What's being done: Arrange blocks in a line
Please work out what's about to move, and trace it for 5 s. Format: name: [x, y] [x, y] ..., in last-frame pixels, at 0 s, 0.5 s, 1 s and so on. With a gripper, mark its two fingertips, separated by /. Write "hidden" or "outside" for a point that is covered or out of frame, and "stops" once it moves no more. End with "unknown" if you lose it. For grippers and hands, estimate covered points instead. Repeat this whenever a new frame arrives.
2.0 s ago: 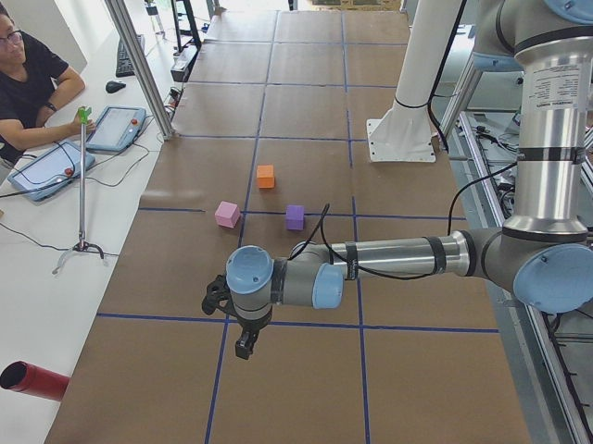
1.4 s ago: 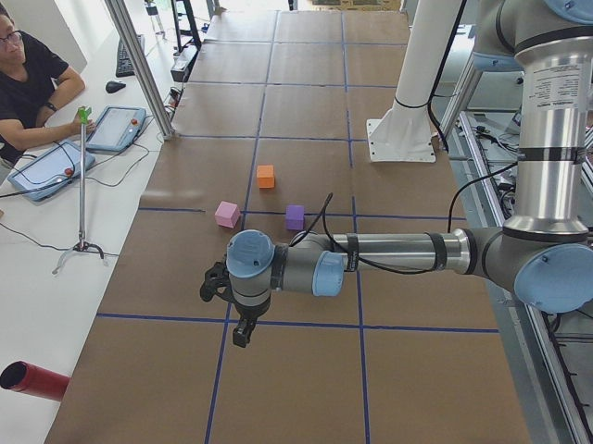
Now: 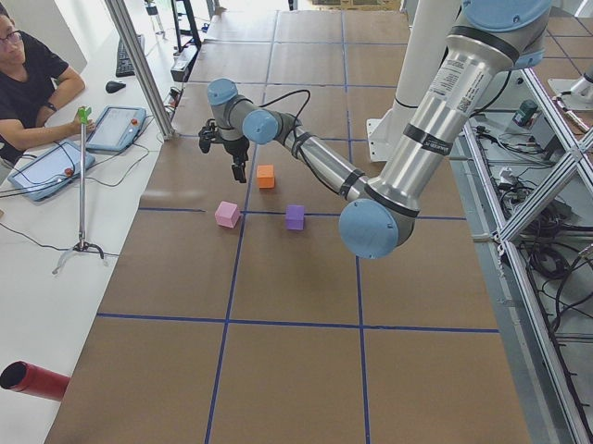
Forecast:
orange cube: [266, 177] [266, 177] [266, 177] [266, 177] [266, 177] [266, 177] [266, 176] [265, 175] [265, 174] [263, 182] [258, 197]
black robot gripper: [242, 182]/[238, 179] [254, 178]/[251, 173] [262, 176]/[259, 171] [264, 179]/[261, 172] [265, 181]/[263, 174] [265, 183]/[264, 176] [263, 184]/[262, 176] [262, 183]/[261, 176] [260, 182]/[259, 175] [257, 189]/[256, 183] [252, 205]/[251, 198]

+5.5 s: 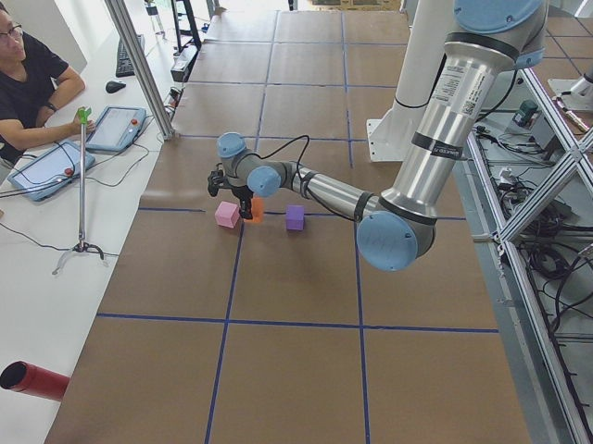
black robot gripper: [247, 218]/[246, 212] [249, 221]/[248, 214] [250, 223]/[250, 217] [252, 225]/[251, 218] [252, 224]/[251, 216] [248, 209]/[247, 203] [243, 234]/[244, 229] [237, 291]/[242, 287] [237, 334]/[243, 329] [237, 340]/[243, 334] [235, 330]/[241, 325]

